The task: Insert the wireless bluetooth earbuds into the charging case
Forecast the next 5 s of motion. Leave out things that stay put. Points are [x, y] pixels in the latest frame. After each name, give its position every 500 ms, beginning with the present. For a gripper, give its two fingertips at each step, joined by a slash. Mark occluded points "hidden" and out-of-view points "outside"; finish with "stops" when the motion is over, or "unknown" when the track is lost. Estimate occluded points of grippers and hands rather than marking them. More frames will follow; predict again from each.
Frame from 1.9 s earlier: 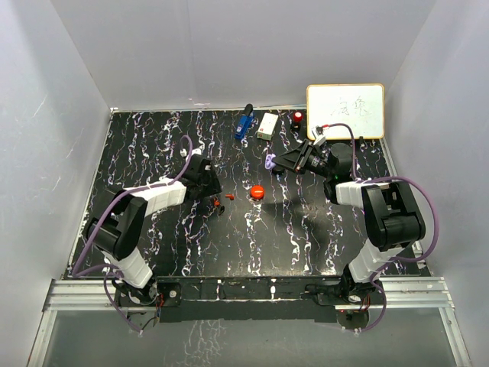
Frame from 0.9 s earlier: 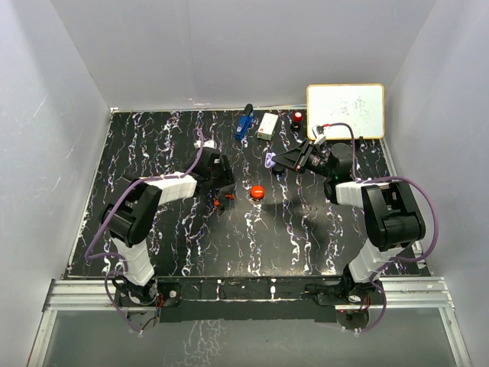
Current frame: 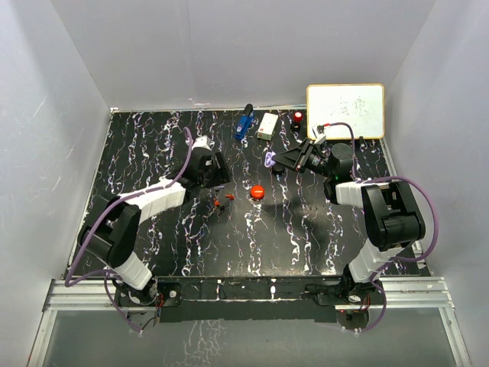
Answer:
robot's left gripper: [219, 177]/[232, 174] [216, 189]/[229, 185] [218, 189]/[231, 185] [218, 191]/[231, 187] [220, 189]/[233, 186] [222, 186]/[235, 182] [224, 181]/[237, 178] [220, 181]/[233, 180] [219, 181]/[230, 181] [222, 181]/[230, 182] [225, 181]/[230, 182]

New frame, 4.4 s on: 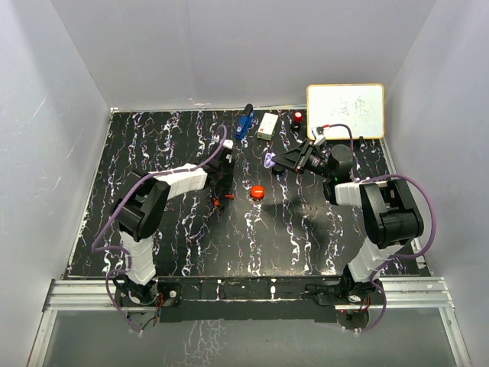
purple earbud: hidden hidden hidden hidden hidden hidden [254, 144] [258, 144] [261, 142] [266, 145] [266, 146]
robot's left gripper: [221, 181]/[230, 183] [225, 180]/[230, 181] [226, 181]/[229, 182] [227, 181]/[228, 182] [236, 167]/[237, 167] [246, 148]/[247, 148] [254, 141]/[255, 141] [259, 147]/[260, 147] [263, 143]/[263, 144] [267, 146]/[268, 146] [267, 146]/[268, 146]

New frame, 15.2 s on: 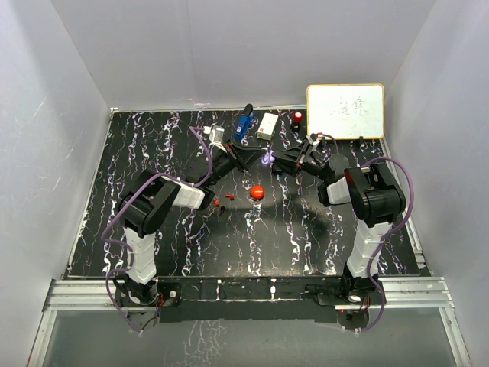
robot's left gripper: [266, 149]/[266, 150] [266, 149]/[266, 150] [265, 152]/[265, 153] [263, 151]/[266, 154] [257, 152]/[263, 156] [249, 144]/[256, 148] [253, 149]/[259, 152] stops

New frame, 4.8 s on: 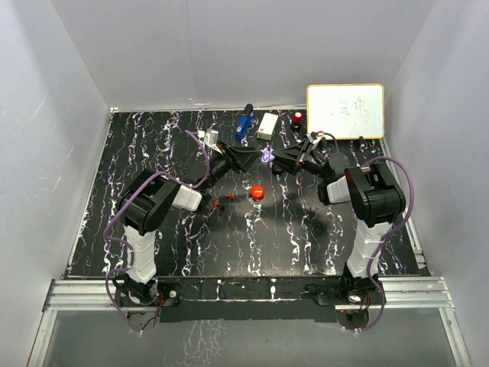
purple charging case: [267, 155] [267, 155] [267, 155] [267, 154] [267, 154] [267, 152] [267, 152] [267, 154] [259, 156] [250, 159] [242, 161]
robot's left gripper: [256, 148]/[262, 151] [254, 148]/[260, 151] [251, 152]/[258, 155] [256, 161]/[269, 170] [254, 154]/[273, 165] [252, 149]/[272, 160] [250, 146]/[271, 157] [238, 144]/[261, 152] [213, 152]/[235, 151] [213, 173]/[235, 171] [208, 177]/[231, 174]
robot's right gripper: [271, 154]/[270, 156] [271, 154]/[270, 156] [271, 154]/[270, 156] [271, 152]/[270, 154] [271, 152]/[270, 154] [271, 150]/[271, 152] [272, 151]/[271, 153] [272, 154]/[271, 156] [268, 147]/[269, 148] [253, 151]/[254, 152] [244, 159]/[246, 160]

